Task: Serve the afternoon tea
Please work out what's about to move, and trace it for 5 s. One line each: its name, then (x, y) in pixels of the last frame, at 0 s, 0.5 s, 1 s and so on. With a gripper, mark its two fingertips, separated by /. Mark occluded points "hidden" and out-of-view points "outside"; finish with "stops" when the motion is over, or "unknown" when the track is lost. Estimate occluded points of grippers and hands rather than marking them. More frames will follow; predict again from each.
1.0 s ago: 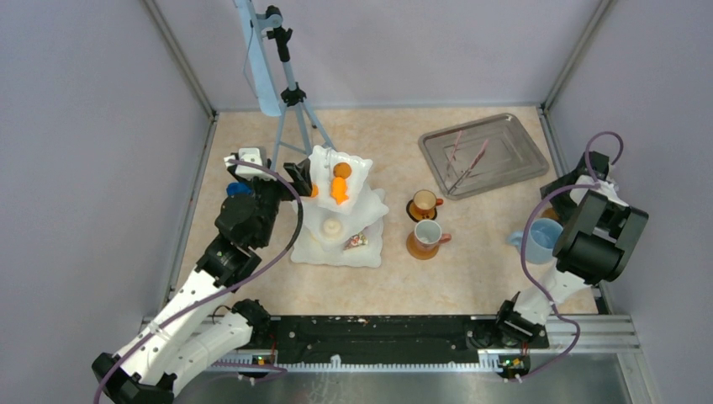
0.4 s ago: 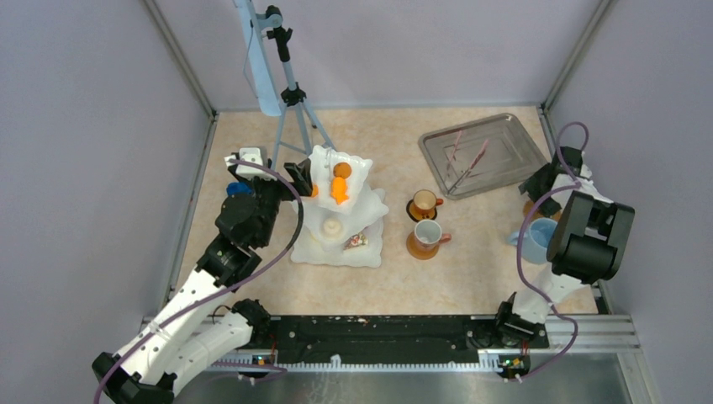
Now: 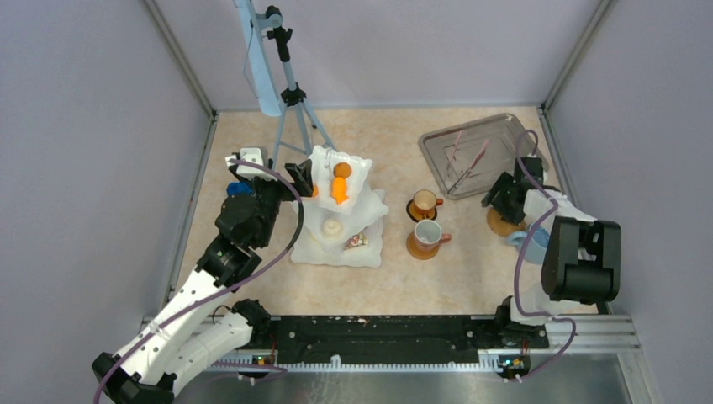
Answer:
round woven coaster: (506, 220) (488, 252) (474, 279) (448, 294) (425, 285) stops
light blue mug: (539, 240) (539, 240) (539, 240) (539, 240) (539, 240) (539, 240) (539, 240) (539, 241) (538, 243) (527, 233) (468, 215)
robot's right gripper: (484, 206)/(501, 218) (449, 236)/(466, 245) (454, 266)/(471, 278) (432, 284)/(449, 291) (405, 282)/(424, 285) (404, 268)/(426, 269) (480, 192)/(513, 210) (544, 195)/(552, 229) (541, 218)/(540, 242) (535, 227)/(535, 230) (460, 186)/(463, 186)

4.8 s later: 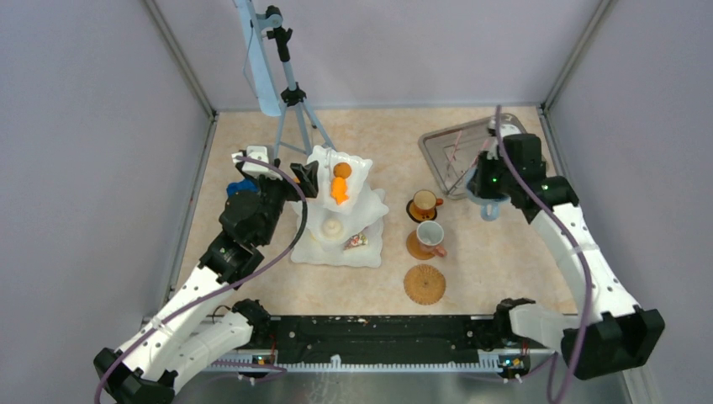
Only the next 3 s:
light blue mug: (487, 192) (425, 267) (420, 282) hidden hidden hidden hidden
robot's right gripper: (470, 185)/(473, 185) (414, 288)/(414, 284) (420, 296)/(420, 293) (432, 299)/(431, 296) (427, 295)/(426, 292) (431, 296)/(430, 293) (434, 304)/(428, 273)

